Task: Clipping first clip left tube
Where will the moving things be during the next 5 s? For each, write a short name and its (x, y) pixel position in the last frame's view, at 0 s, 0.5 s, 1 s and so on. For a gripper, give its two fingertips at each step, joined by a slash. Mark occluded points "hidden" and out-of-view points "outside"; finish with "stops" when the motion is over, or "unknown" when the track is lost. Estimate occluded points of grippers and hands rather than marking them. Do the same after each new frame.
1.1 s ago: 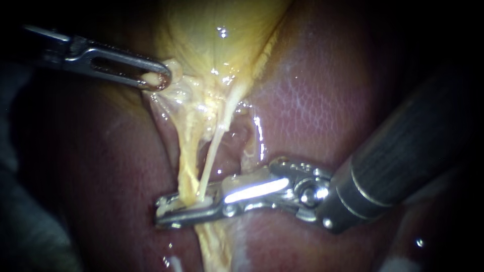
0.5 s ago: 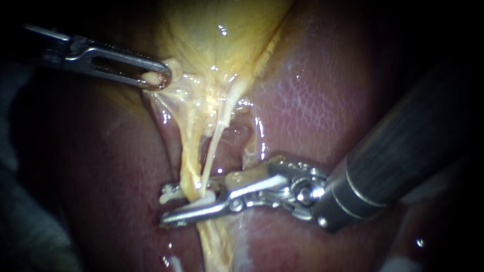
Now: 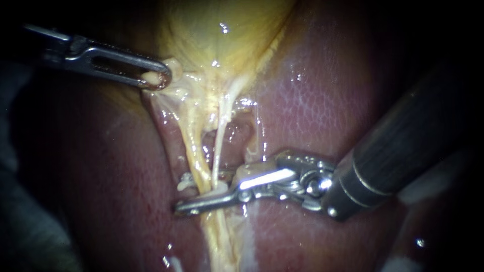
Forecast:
white surgical clip: (203, 188) (244, 175) (254, 178) (265, 181) (240, 193) (234, 187) (211, 191) (199, 208) (194, 215) (193, 214) (192, 209)
thin white tube: (216, 170) (228, 172) (229, 172) (229, 172) (229, 172) (236, 172) (232, 172) stops
right gripper: (181, 178)/(175, 208) (222, 162)/(213, 192) (231, 165)/(223, 198) (240, 168)/(234, 203) (217, 180)/(208, 216) (213, 172)/(206, 207) (188, 178)/(181, 212) (176, 195)/(171, 230) (170, 205)/(166, 239) (167, 209)/(165, 230) (164, 209)/(164, 218)

